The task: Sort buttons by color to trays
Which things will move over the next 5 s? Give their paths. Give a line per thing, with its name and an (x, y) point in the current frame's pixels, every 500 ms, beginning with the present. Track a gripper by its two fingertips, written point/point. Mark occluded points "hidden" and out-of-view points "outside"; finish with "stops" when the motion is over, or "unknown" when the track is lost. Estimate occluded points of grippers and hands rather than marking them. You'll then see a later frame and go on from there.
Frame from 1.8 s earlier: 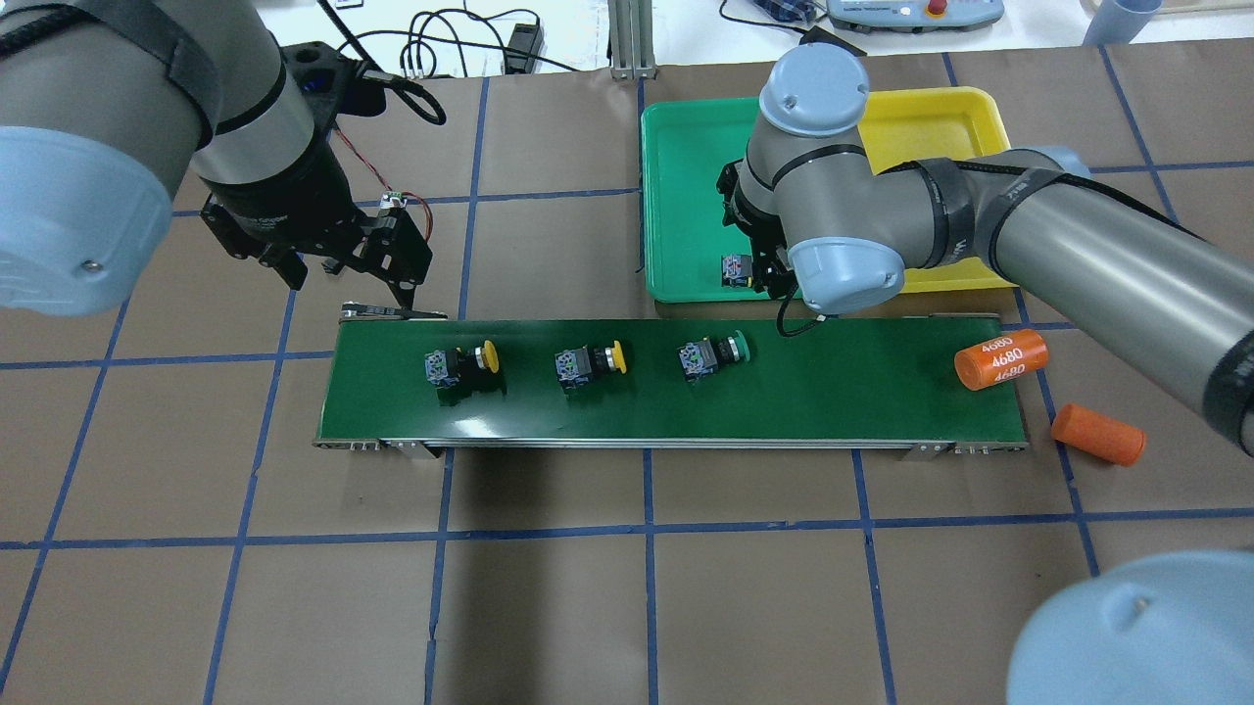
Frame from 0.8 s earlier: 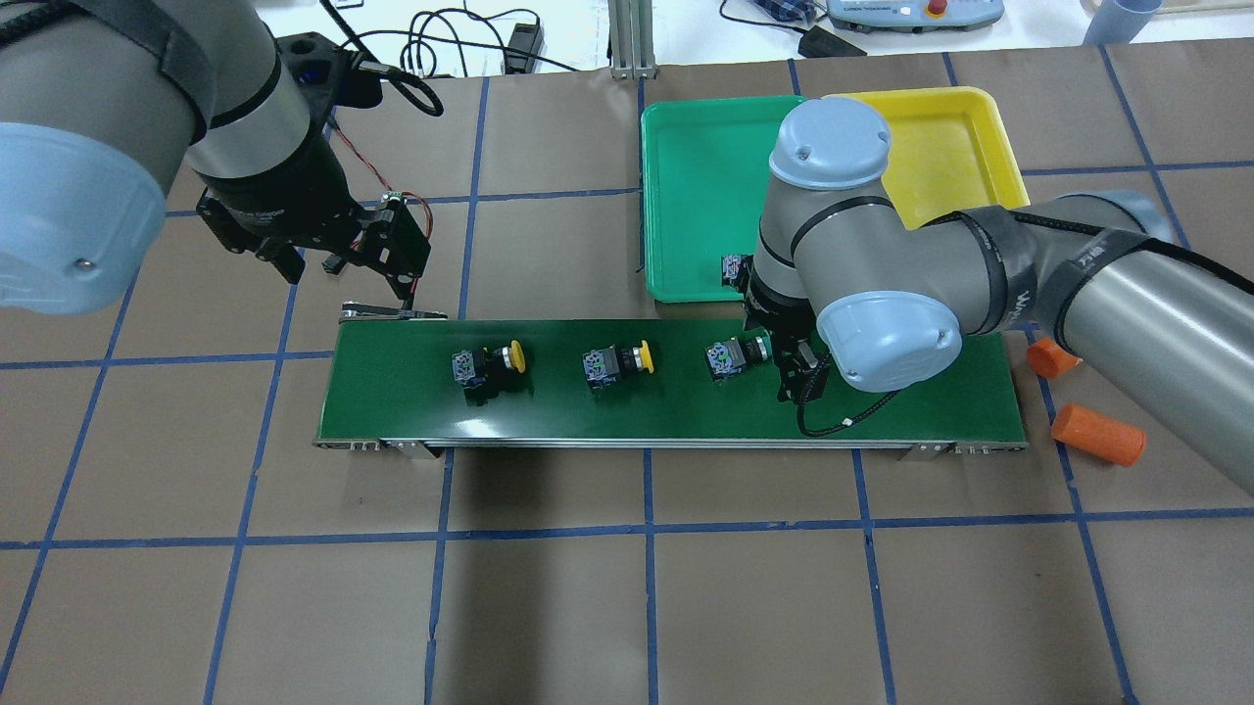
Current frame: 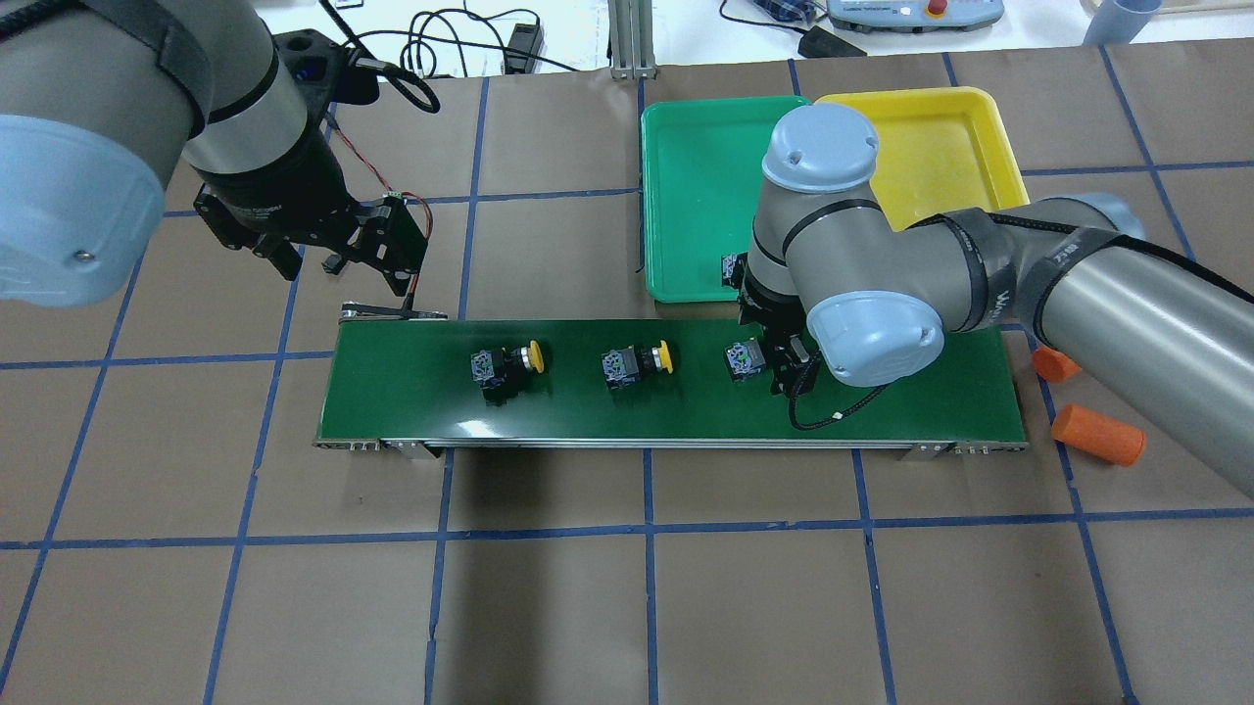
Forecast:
green push button: (760, 354) (772, 356) (782, 347) (761, 272) (733, 226) (706, 228) (701, 235) (695, 243) stops
yellow push button: (637, 362) (651, 362) (667, 362) (681, 362) (695, 362) (708, 362) (724, 362) (739, 362) (754, 362) (769, 362) (787, 360)
yellow push button: (507, 364) (520, 364) (536, 364) (550, 364) (564, 364) (577, 364) (592, 364) (606, 364) (621, 364) (637, 364) (652, 364)
robot's right gripper: (750, 323)/(778, 387) (750, 334)/(779, 396) (759, 343)/(774, 372) (749, 268)/(763, 297) (710, 207)/(723, 233) (683, 219)/(698, 246) (691, 201)/(722, 258) (734, 274)/(764, 336) (749, 326)/(777, 389) (750, 336)/(777, 397) (761, 351)/(782, 396)

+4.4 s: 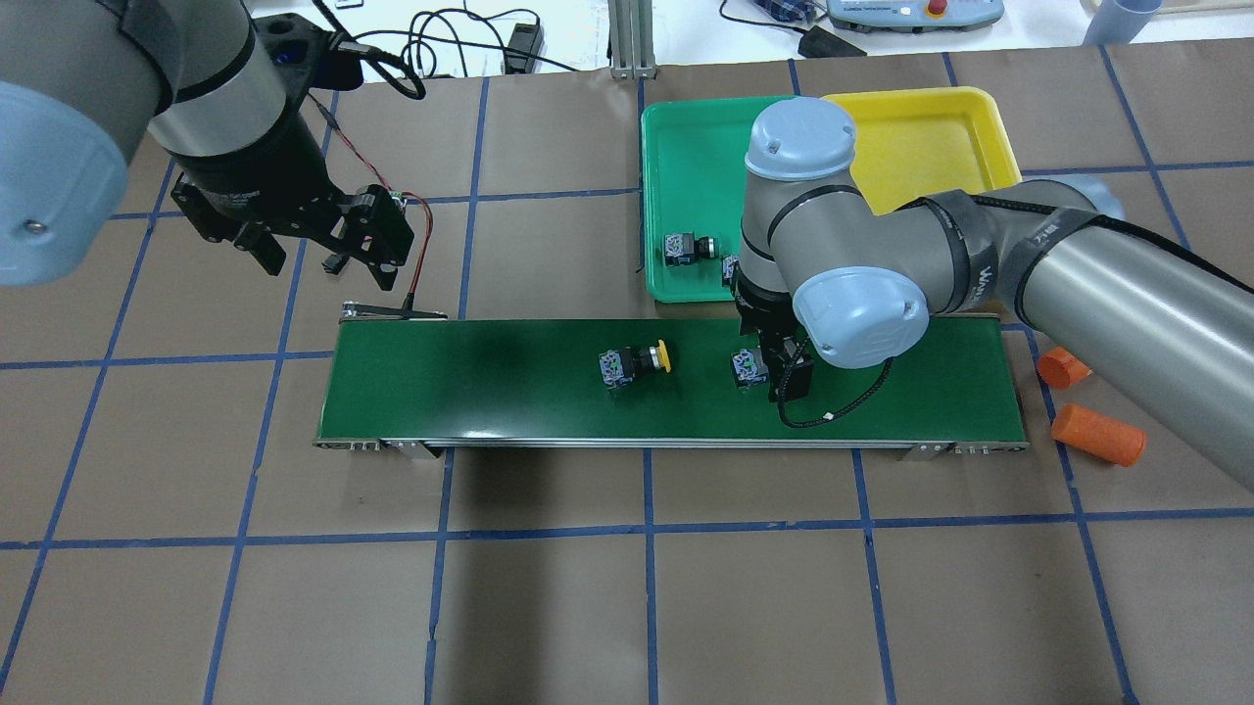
yellow push button: (766, 362) (782, 362) (822, 329) (892, 267) (933, 237) (933, 251) (933, 259) hidden hidden hidden hidden
yellow push button: (635, 364) (649, 364) (665, 362) (681, 362) (695, 362) (707, 362) (721, 362) (736, 362) (752, 362) (769, 362) (784, 362)
robot's right gripper: (750, 334)/(777, 396) (754, 347)/(780, 403) (799, 323)/(813, 349) (874, 239)/(890, 264) (927, 230)/(943, 253) (928, 220)/(966, 269) (876, 262)/(921, 324) (784, 311)/(818, 377) (751, 325)/(776, 390) (749, 331)/(773, 393) (756, 342)/(777, 394)

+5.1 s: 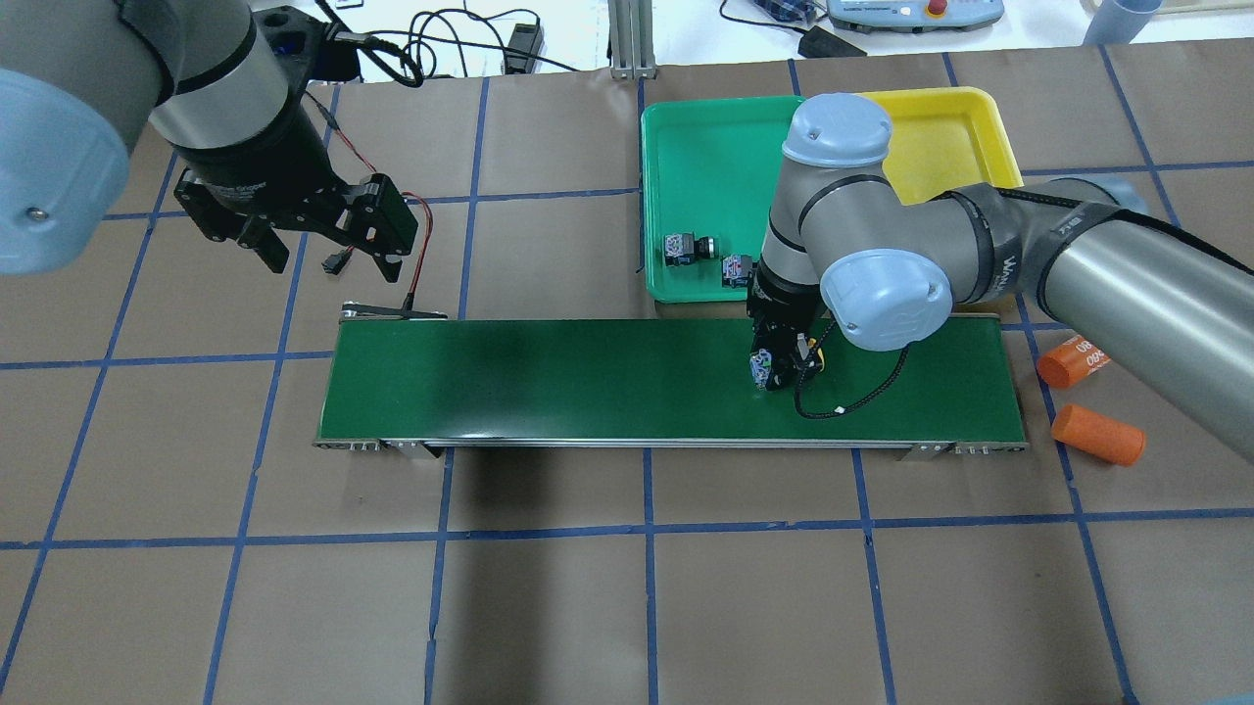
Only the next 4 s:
yellow push button: (788, 362) (826, 314) (887, 233) (902, 233) (917, 233) stops
robot's right gripper: (760, 348)/(777, 388) (800, 311)/(812, 338) (863, 230)/(877, 255) (907, 202)/(923, 226) (909, 205)/(925, 229) (897, 177)/(947, 226) (874, 181)/(957, 213) (894, 225)/(998, 246) (914, 264)/(1024, 273)

